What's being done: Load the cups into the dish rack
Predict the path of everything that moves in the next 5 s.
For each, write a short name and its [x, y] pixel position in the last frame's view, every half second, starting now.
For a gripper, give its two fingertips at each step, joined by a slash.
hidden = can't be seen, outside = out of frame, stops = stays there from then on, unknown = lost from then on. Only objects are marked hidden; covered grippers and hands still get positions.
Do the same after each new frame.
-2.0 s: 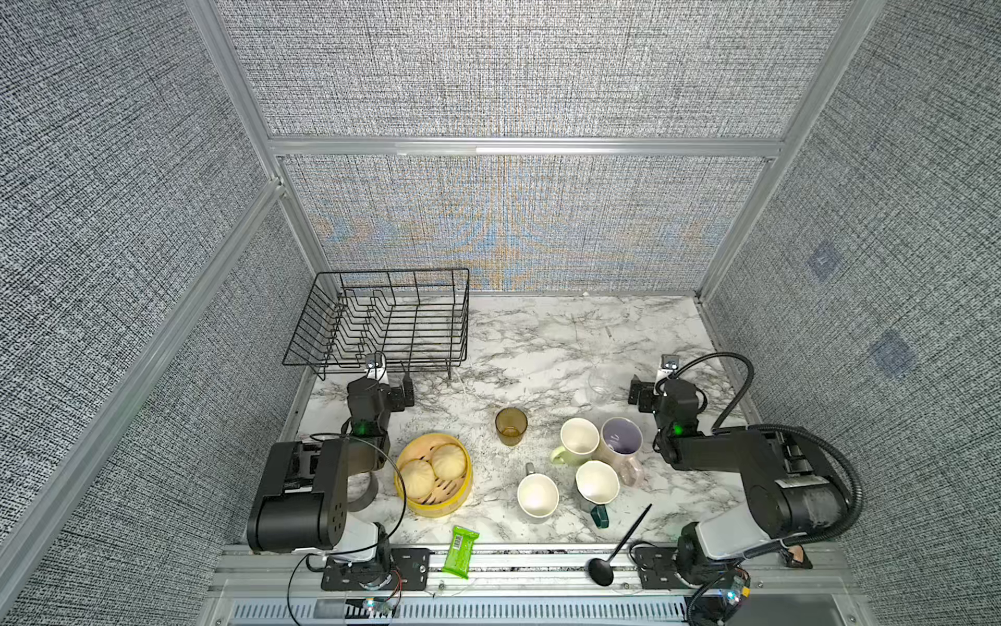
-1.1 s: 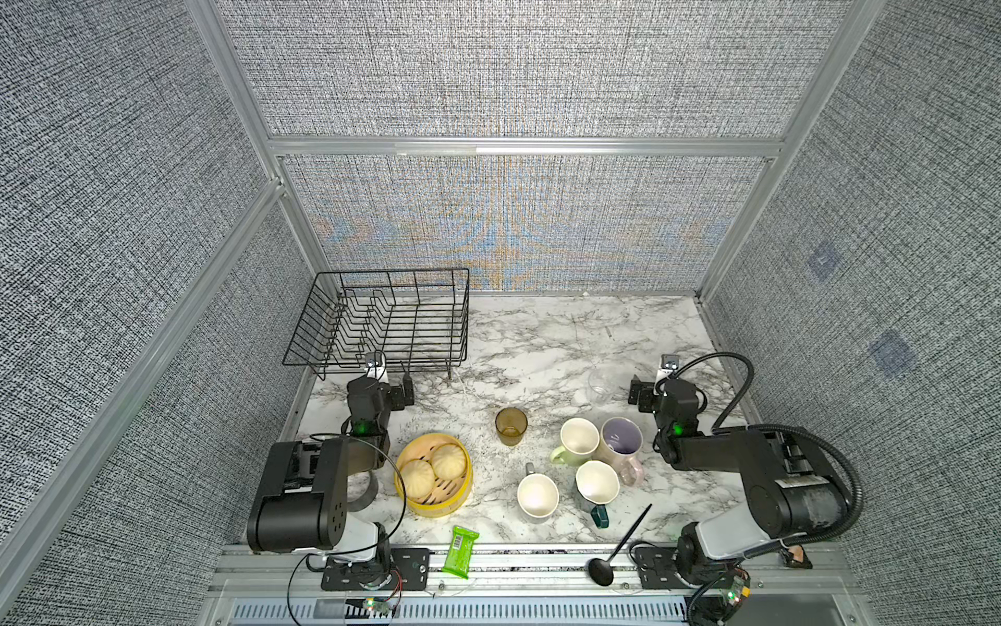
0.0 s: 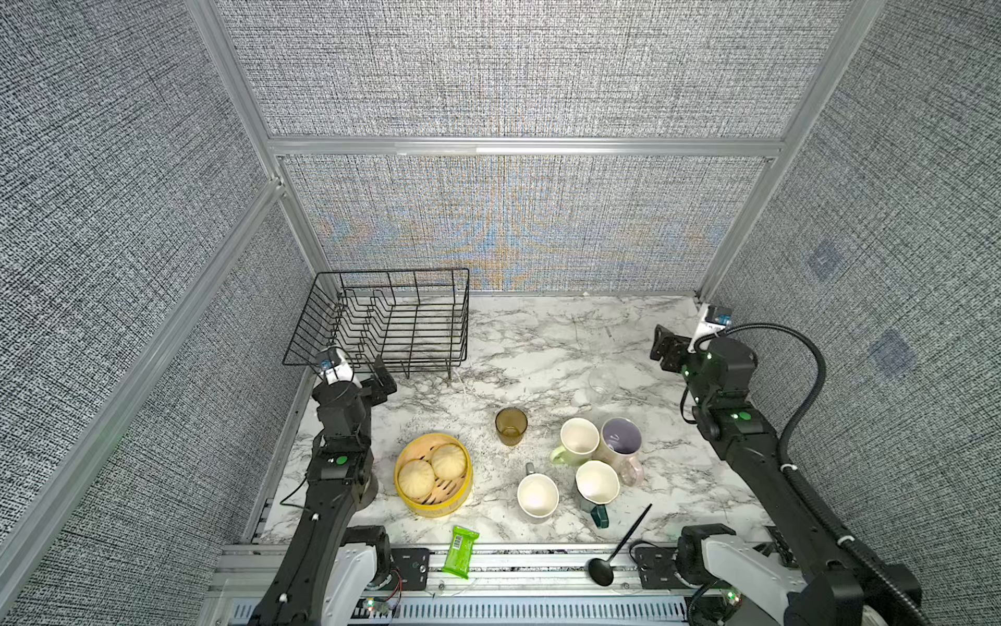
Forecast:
black wire dish rack: [386, 322] [386, 322] [386, 322] [386, 321] [410, 328] [450, 332] [483, 338] [504, 345] [513, 344] stops
robot's left gripper: [336, 373]/[379, 358] [360, 388]/[396, 367] [374, 403]/[413, 389] [367, 410]/[407, 395] [366, 411]/[406, 395] [371, 407]/[409, 390] [381, 406]/[416, 387] [392, 396]/[424, 379] [414, 396]/[442, 383] [430, 412]/[459, 403] [461, 431]/[491, 431]
robot's right gripper: [659, 327]/[698, 335] [515, 350]/[541, 346] [463, 347]/[484, 352] [460, 348]/[467, 351] [485, 349]/[486, 350] [533, 357]/[534, 358] [569, 368]/[570, 368] [594, 375]/[595, 376] [605, 375]/[607, 376] [613, 364]/[624, 369] [632, 357]/[648, 363]

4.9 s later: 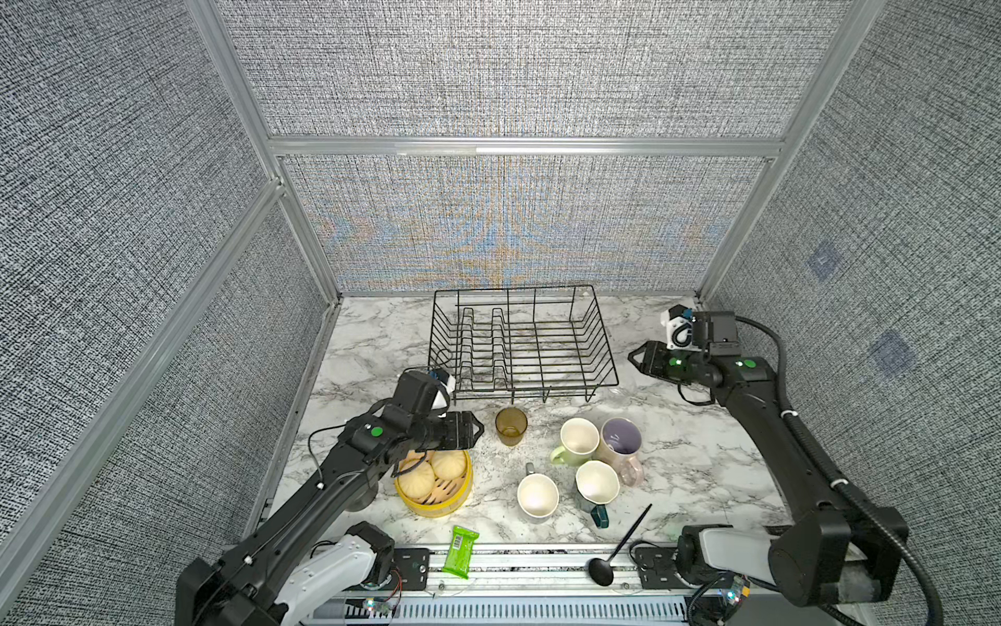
amber glass cup: [511, 426] [511, 426] [511, 426] [509, 429] [520, 407] [540, 375] [556, 349] [550, 348] stops
robot's left gripper: [452, 431]/[482, 429] [482, 427]/[513, 430] [486, 426]/[509, 427] [494, 432]/[497, 432] [496, 403]/[499, 403] [525, 366]/[527, 366] [547, 350]/[548, 350] stops
robot's right gripper: [629, 356]/[644, 361] [642, 359]/[659, 364] [641, 360]/[658, 366] [639, 364]/[655, 370] [619, 362]/[642, 371] [599, 351]/[605, 365] [582, 336]/[574, 355] [583, 338]/[574, 359] [578, 333]/[569, 352] [559, 330]/[552, 347] [552, 330]/[544, 343]

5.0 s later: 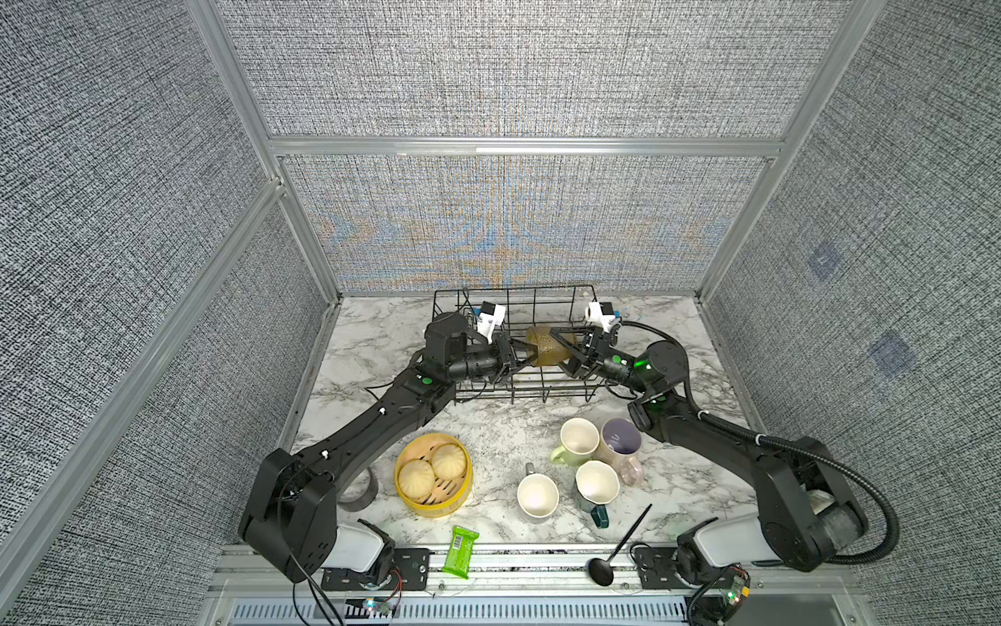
amber glass cup: [547, 346] [543, 338] [552, 322] [556, 321] [560, 320] [565, 319] stops
robot's left gripper: [540, 351]/[542, 350] [530, 353]/[536, 345] [485, 367]/[503, 355] [449, 400]/[476, 393] [439, 405]/[468, 398] [427, 399]/[459, 394] [419, 398]/[452, 396] [439, 402]/[466, 403] [493, 424]/[517, 436] [519, 461]/[541, 480] [513, 471]/[536, 491]
robot's right gripper: [552, 330]/[544, 343] [548, 323]/[541, 337] [548, 310]/[551, 320] [551, 313]/[568, 316] [554, 311]/[574, 307] [555, 314]/[576, 309] [555, 320]/[581, 314] [559, 302]/[589, 295] [596, 316]/[633, 313] [638, 348]/[684, 349] [633, 346]/[678, 346]

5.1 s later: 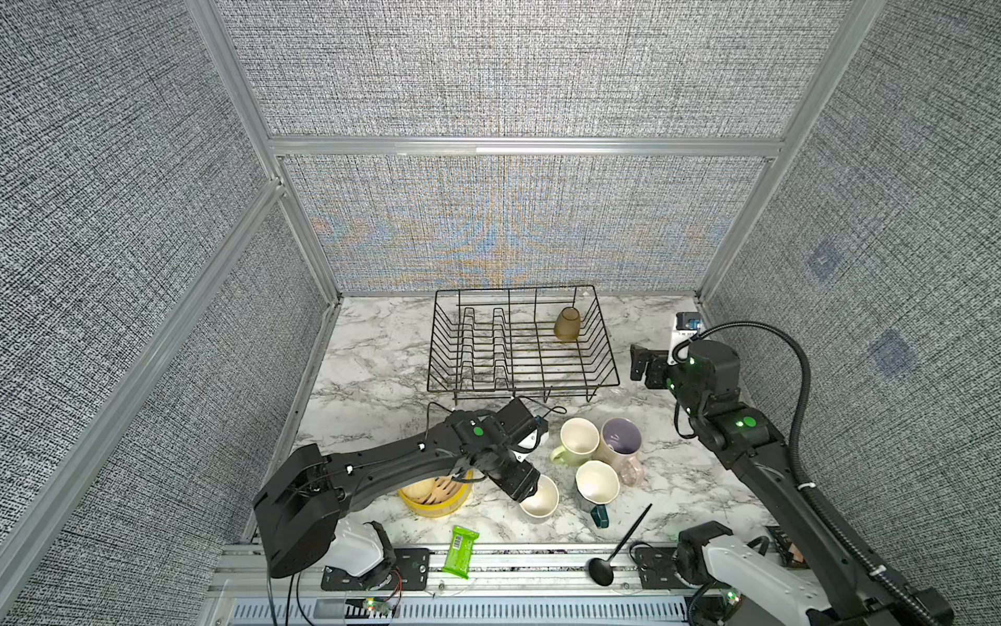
grey mug with white interior: [536, 493] [535, 493] [527, 484] [504, 415] [508, 385] [513, 355] [519, 345] [519, 343] [519, 347] [519, 351] [518, 355]
robot's left gripper: [513, 474]/[534, 492] [523, 480]/[530, 486] [517, 473]/[520, 476] [489, 405]/[492, 406] [484, 368]/[487, 368] [498, 361]/[499, 360] [508, 353]/[509, 352] [509, 351]/[510, 349] [510, 356]/[510, 355] [508, 360]/[508, 358] [507, 364]/[508, 363]
robot's right gripper: [633, 346]/[678, 347] [633, 343]/[678, 346] [640, 337]/[684, 343] [621, 338]/[660, 343] [583, 344]/[602, 359] [547, 341]/[549, 367] [526, 333]/[522, 356] [516, 332]/[513, 355] [511, 341]/[512, 361] stops

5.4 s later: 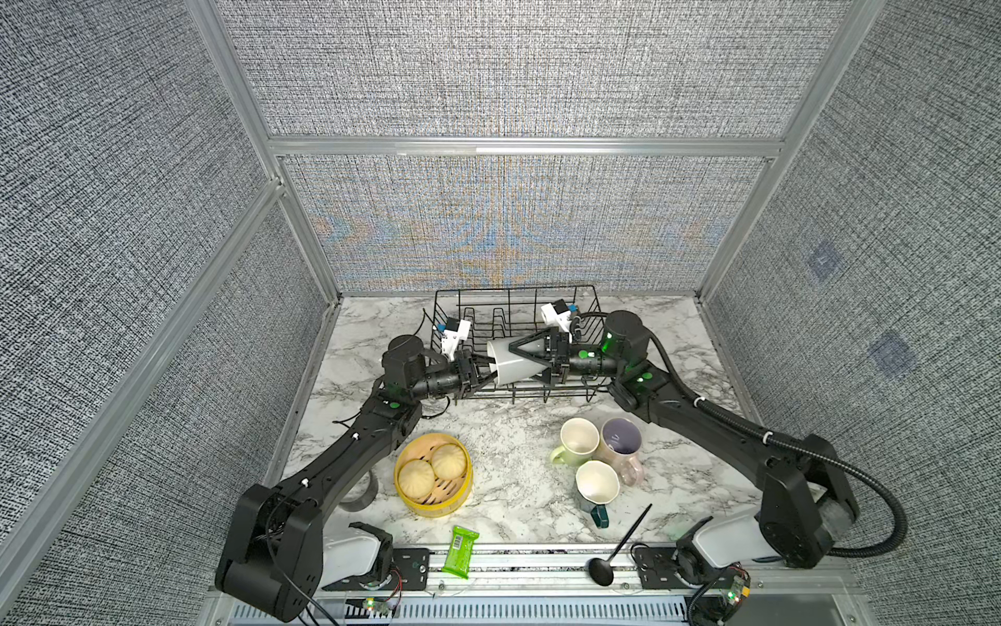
grey mug with white interior: [518, 358] [521, 356] [525, 353] [549, 342] [572, 343] [579, 342] [578, 344] stops
robot's left gripper: [508, 367]/[508, 366] [507, 366]/[507, 364] [503, 374]/[508, 369] [486, 384]/[495, 377] [458, 409]/[479, 401] [442, 423]/[468, 414] [442, 427]/[467, 418] [440, 429]/[465, 421] [438, 433]/[464, 426] [455, 432]/[477, 428] [479, 440]/[502, 442]
robot's right gripper: [510, 347]/[512, 365] [503, 345]/[505, 362] [511, 342]/[512, 358] [540, 332]/[551, 343] [559, 337]/[584, 338] [567, 337]/[595, 333] [564, 344]/[591, 339] [560, 348]/[588, 342] [560, 346]/[591, 340] [562, 335]/[597, 327] [598, 345]/[640, 342]

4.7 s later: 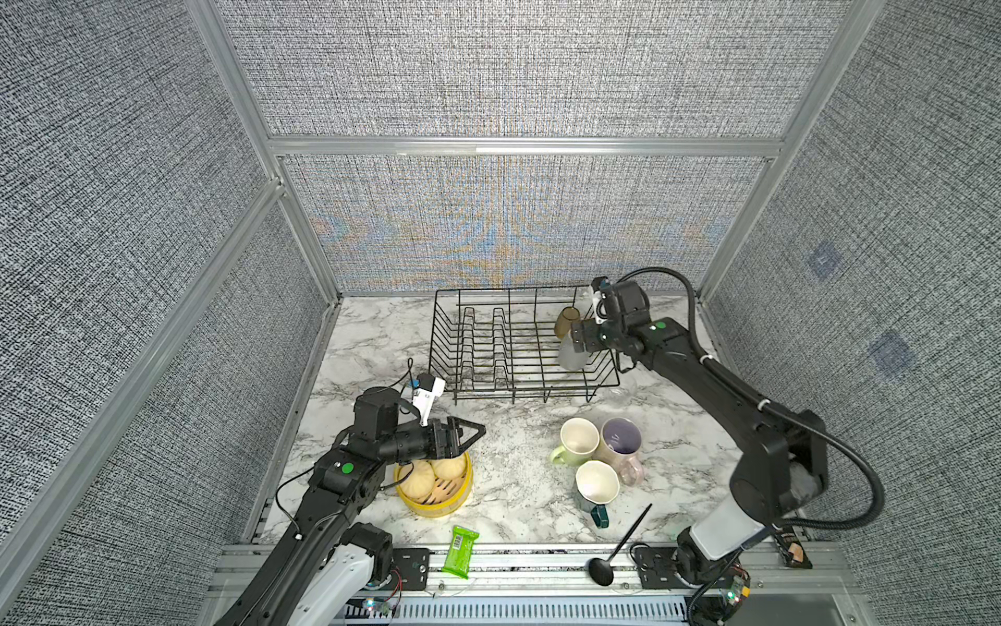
light green mug: [577, 441] [577, 441] [577, 441] [577, 441] [577, 441] [572, 443] [563, 445] [550, 435] [530, 415] [530, 400] [530, 388]
robot's left gripper: [463, 432]/[484, 430] [490, 435]/[515, 438] [534, 426]/[561, 437] [549, 421]/[576, 432] [550, 424]/[576, 436] [558, 431]/[566, 435] [550, 434]/[552, 435] [541, 424]/[543, 425] [507, 407]/[510, 408] [508, 395]/[509, 395] [508, 384]/[509, 384]
robot's right gripper: [573, 333]/[611, 326] [620, 362]/[663, 365] [650, 384]/[690, 398] [646, 385]/[686, 397] [651, 388]/[693, 398] [649, 387]/[691, 396] [650, 385]/[692, 396] [647, 380]/[688, 390] [623, 364]/[659, 365] [600, 362]/[617, 350] [569, 378]/[570, 366]

